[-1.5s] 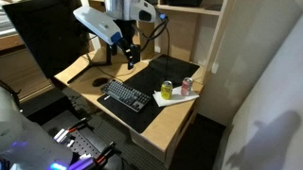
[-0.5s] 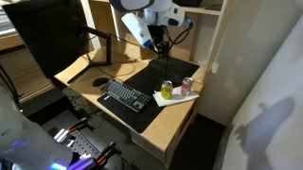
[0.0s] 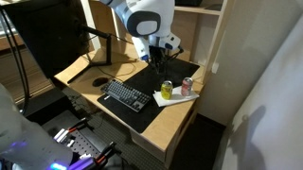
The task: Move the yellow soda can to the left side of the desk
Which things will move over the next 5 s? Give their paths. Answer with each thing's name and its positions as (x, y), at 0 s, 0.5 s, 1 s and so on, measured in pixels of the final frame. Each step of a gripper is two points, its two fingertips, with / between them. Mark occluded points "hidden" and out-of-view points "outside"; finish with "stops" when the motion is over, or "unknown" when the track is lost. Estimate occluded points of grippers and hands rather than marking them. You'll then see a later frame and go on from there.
yellow soda can: (167, 90) (167, 90) (167, 90) (167, 90) (167, 90) (167, 90) (167, 90) (166, 89) (163, 86) (155, 74) (138, 68)
gripper: (159, 75)/(153, 64) (162, 82)/(159, 71) (163, 83)/(162, 72) (167, 87)/(168, 76) (166, 88)/(167, 77) (167, 91)/(170, 81) (167, 94)/(170, 84) (168, 92)/(170, 84) (164, 89)/(166, 82) (156, 75)/(156, 67) (145, 71)/(144, 63)

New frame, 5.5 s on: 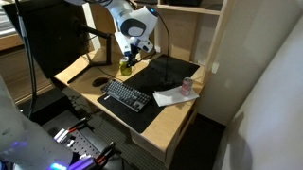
yellow soda can: (125, 67) (118, 63) (109, 61) (108, 60) (107, 59) (108, 60) (109, 61) (109, 60) (109, 60) (112, 62) (120, 64)
gripper: (128, 68)/(125, 61) (122, 64)/(118, 59) (112, 61)/(107, 56) (111, 61)/(107, 56) (109, 59)/(105, 55) (109, 60)/(105, 55) (110, 62)/(107, 57) (111, 61)/(108, 57) (111, 61)/(108, 57) (114, 63)/(112, 59) (122, 65)/(121, 60)

